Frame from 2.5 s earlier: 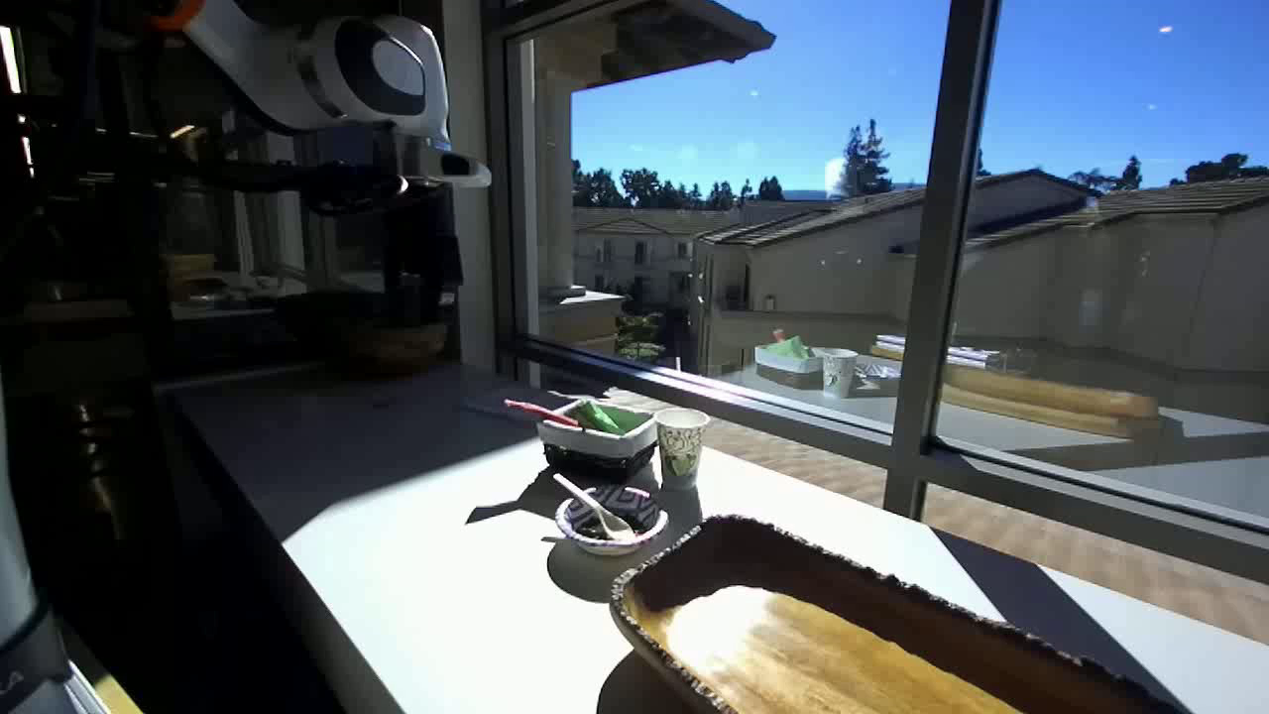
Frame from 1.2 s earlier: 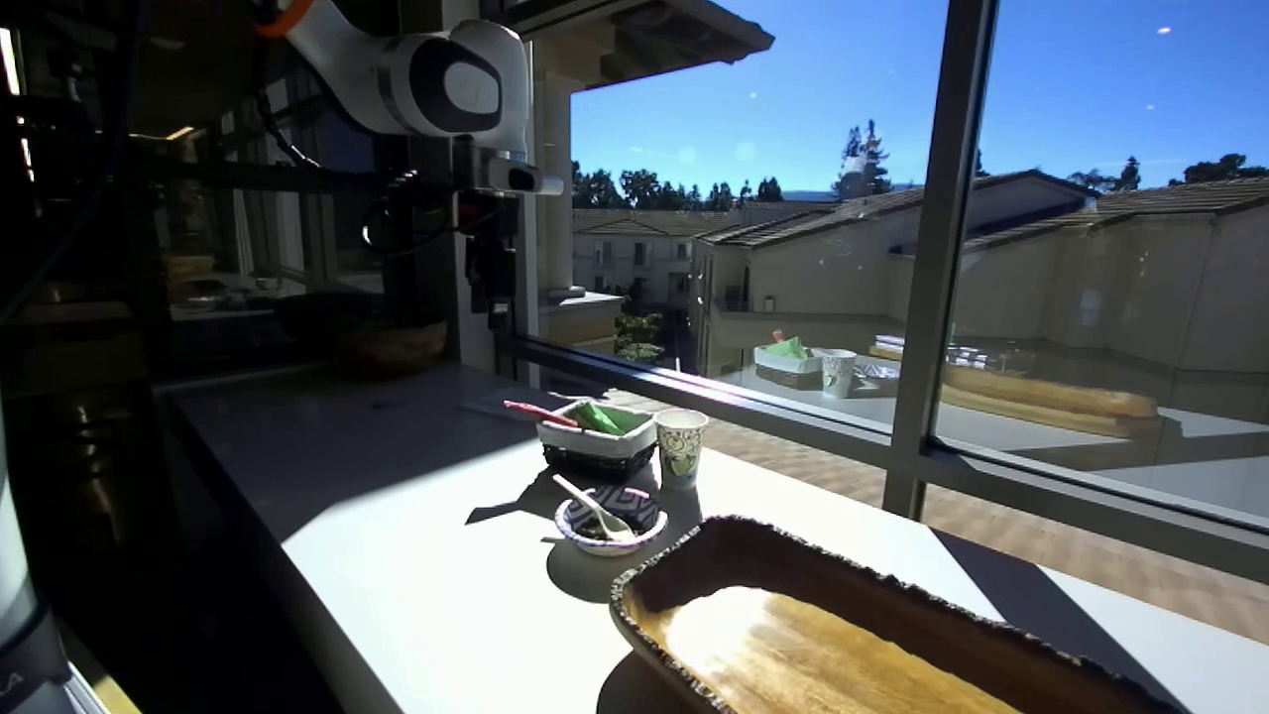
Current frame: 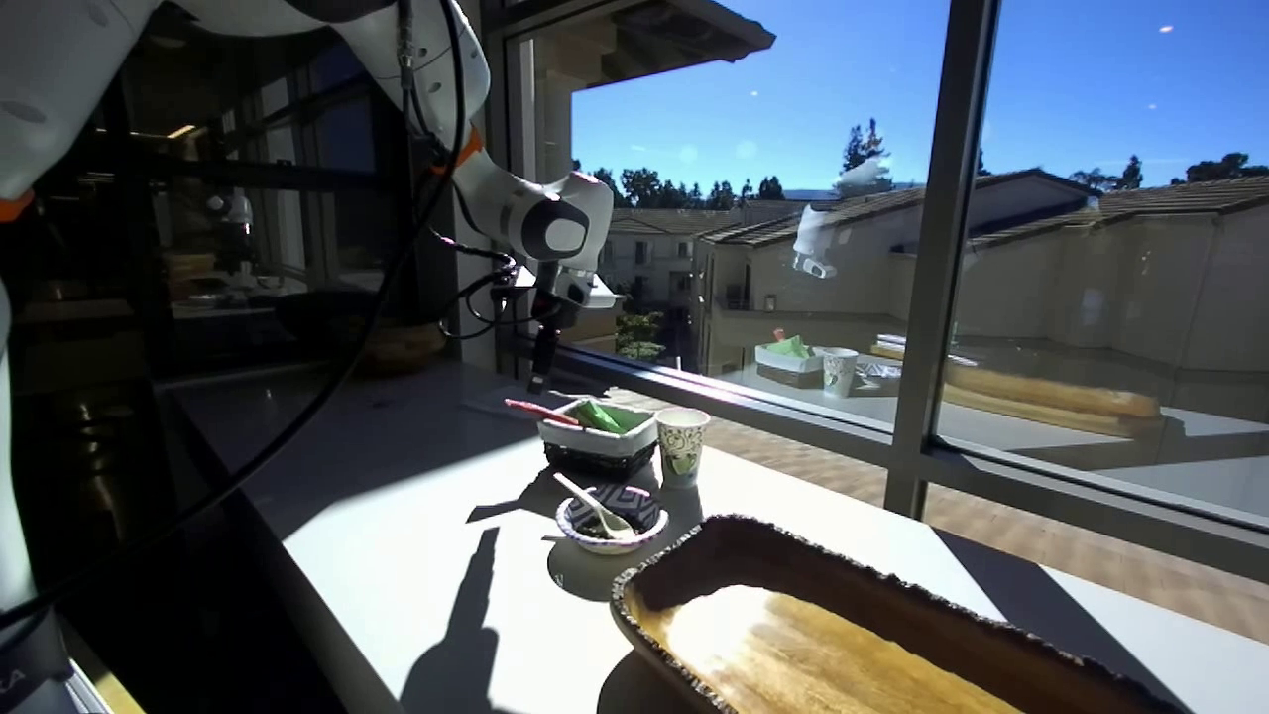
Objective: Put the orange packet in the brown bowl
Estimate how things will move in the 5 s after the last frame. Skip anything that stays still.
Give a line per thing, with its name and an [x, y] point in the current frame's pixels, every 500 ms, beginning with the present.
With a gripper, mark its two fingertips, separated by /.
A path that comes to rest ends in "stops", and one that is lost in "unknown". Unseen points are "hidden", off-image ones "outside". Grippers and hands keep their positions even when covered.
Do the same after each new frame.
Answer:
long orange packet: [561, 418] [561, 418] [561, 418] [560, 418] [559, 417] [559, 413] [554, 388] [545, 376] [549, 382] [574, 404] [599, 426]
gripper: [535, 392]/[538, 372] [535, 395]/[537, 374] [526, 414]/[528, 392] [528, 423]/[530, 408] [529, 419]/[529, 415] [528, 412]/[528, 408] [514, 376]/[516, 372] [497, 360]/[500, 356] [498, 350]/[502, 347] [505, 364]/[513, 361] [546, 429]/[556, 425]

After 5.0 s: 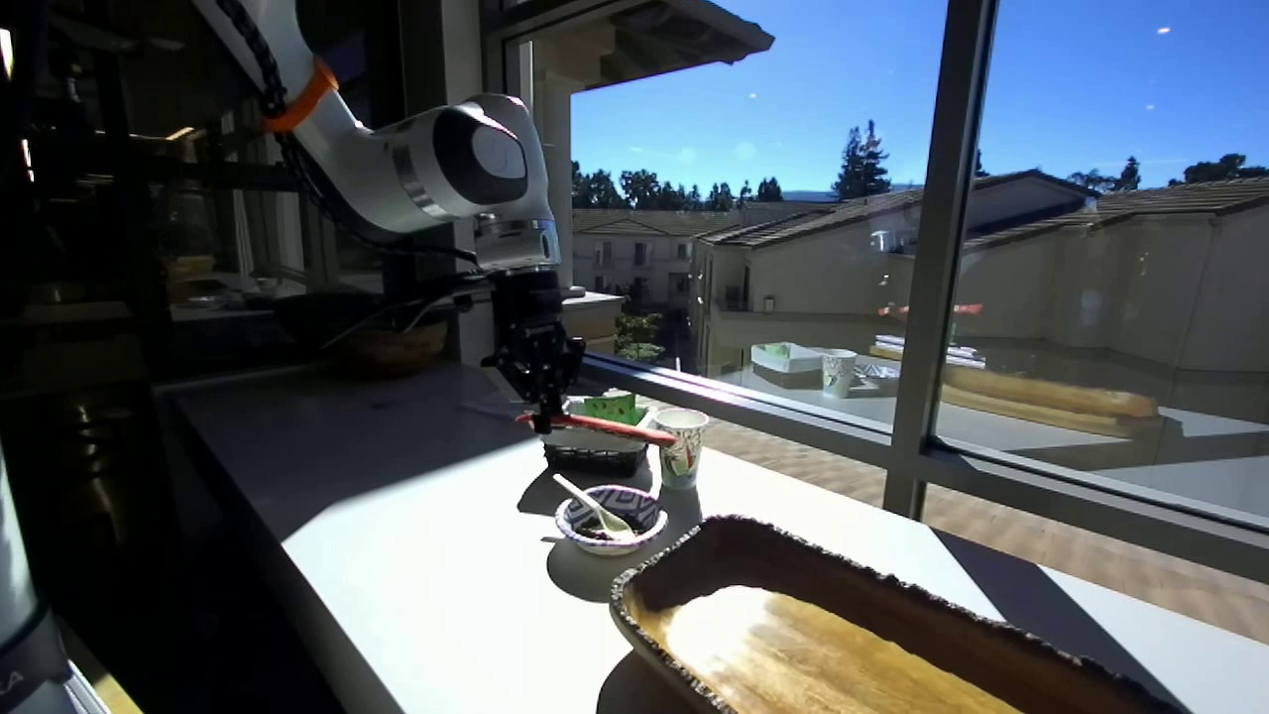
long orange packet: [599, 426] [650, 434] [701, 441] [737, 482] [726, 535] [755, 573] [761, 586] [755, 587] [750, 588] stops
gripper: [546, 429]/[556, 425] [558, 439]/[569, 435] [624, 448]/[633, 441] [670, 477]/[677, 466] [636, 517]/[642, 505] [664, 554]/[670, 541] [673, 542]/[679, 530] [666, 542]/[673, 527] [640, 561]/[667, 513] [608, 530]/[654, 481] [614, 397]/[657, 377]

